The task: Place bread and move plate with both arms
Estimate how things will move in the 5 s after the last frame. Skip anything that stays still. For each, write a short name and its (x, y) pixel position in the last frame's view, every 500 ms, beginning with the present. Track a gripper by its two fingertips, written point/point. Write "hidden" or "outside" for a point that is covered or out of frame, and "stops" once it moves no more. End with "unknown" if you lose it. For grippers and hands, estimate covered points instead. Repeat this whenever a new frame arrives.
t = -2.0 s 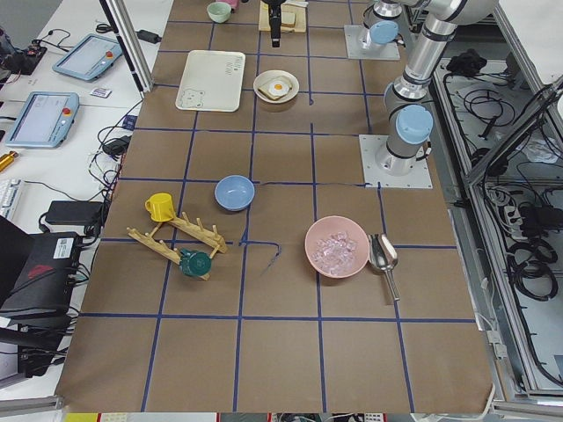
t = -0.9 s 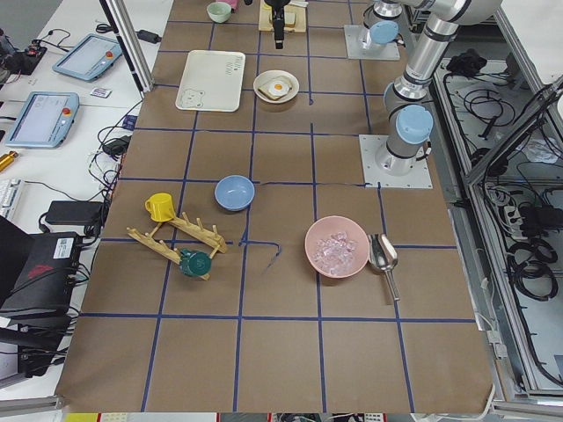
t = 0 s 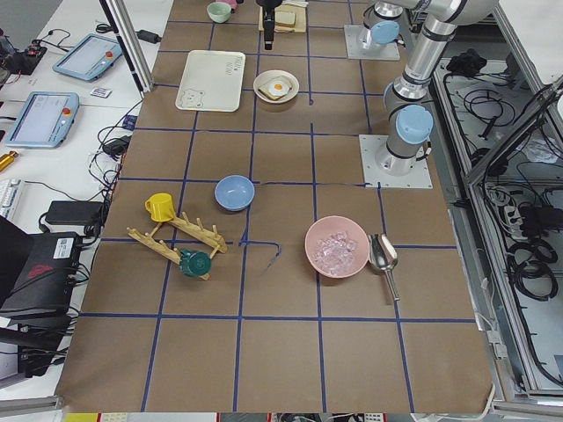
robot's right gripper: outside outside outside outside outside outside (263, 6)/outside (261, 13)/(267, 4) (264, 20)/(268, 12) (268, 23)/(273, 15) (271, 24)/(275, 17)

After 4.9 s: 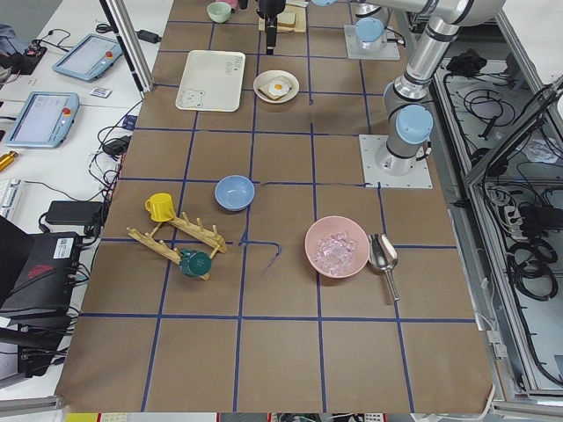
plain bread slice: (284, 18) (284, 18) (283, 17) (282, 18) (280, 33) (278, 48) (276, 61) (277, 70) (279, 79) stops
robot's left gripper: (270, 56)/(268, 37) (270, 56)/(268, 37) (270, 56)/(268, 36) (265, 55)/(264, 35) (253, 52)/(253, 33) (252, 53)/(251, 33) (255, 55)/(254, 35) stops
robot's right gripper: (270, 24)/(275, 16) (273, 23)/(274, 21) (273, 21)/(273, 20) (273, 11)/(273, 10) (265, 4)/(266, 4) (262, 31)/(262, 30) (269, 58)/(270, 58) (274, 66)/(274, 66) (271, 72)/(272, 72) (264, 73)/(272, 65) (255, 43)/(265, 32)

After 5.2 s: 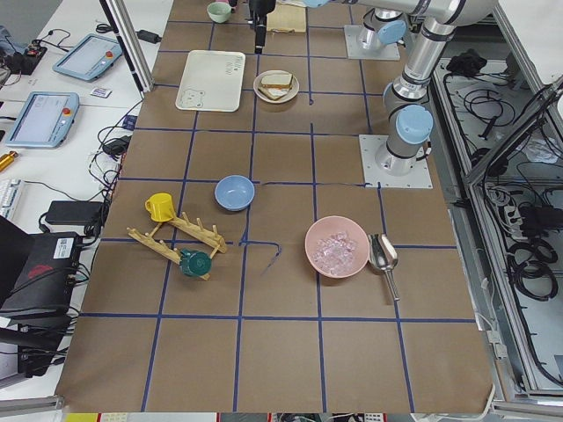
robot's left gripper: (259, 55)/(258, 36) (263, 57)/(262, 38) (263, 57)/(262, 38) (255, 55)/(254, 36) (250, 55)/(249, 36) (248, 63)/(246, 43) (260, 76)/(257, 59) (277, 94)/(274, 79) (281, 107)/(279, 91) (281, 109)/(278, 94) (281, 111)/(279, 96)
robot's right gripper: (254, 31)/(262, 21) (257, 13)/(258, 0) (263, 6)/outside (262, 2)/outside outside outside stops

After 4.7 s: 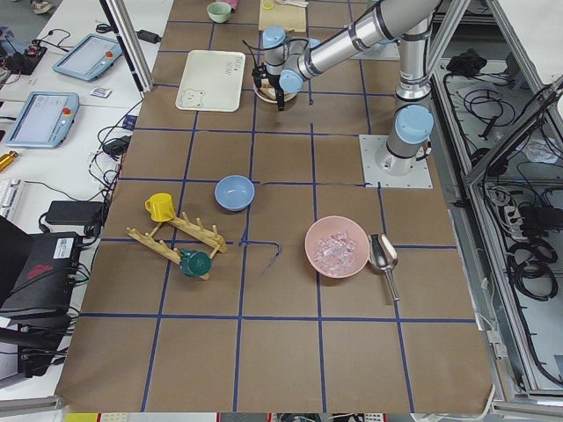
plain bread slice: (276, 81) (276, 81) (276, 81) (276, 82) (272, 78) (264, 72) (256, 66) (245, 67) (233, 70) (221, 74) (219, 74)
round cream plate: (276, 86) (276, 86) (276, 87) (276, 88) (271, 84) (263, 77) (256, 71) (245, 71) (234, 74) (222, 78) (220, 78)
bread slice with fried egg: (276, 88) (276, 88) (276, 88) (276, 89) (271, 85) (263, 79) (256, 72) (245, 73) (233, 76) (221, 79) (219, 80)
robot's left gripper: (281, 110)/(279, 95) (281, 111)/(279, 97) (281, 109)/(279, 99) (280, 107)/(279, 103) (277, 102)/(276, 101) (273, 94)/(273, 93) (264, 87)/(264, 87) (239, 76)/(239, 75) (222, 82)/(222, 82) (222, 90)/(222, 89) (221, 93)/(221, 90)

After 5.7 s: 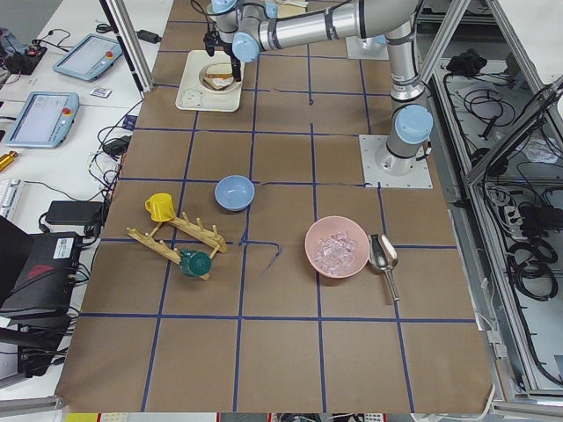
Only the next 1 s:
robot's left gripper: (239, 81)/(238, 63) (265, 57)/(263, 40) (275, 54)/(274, 37)

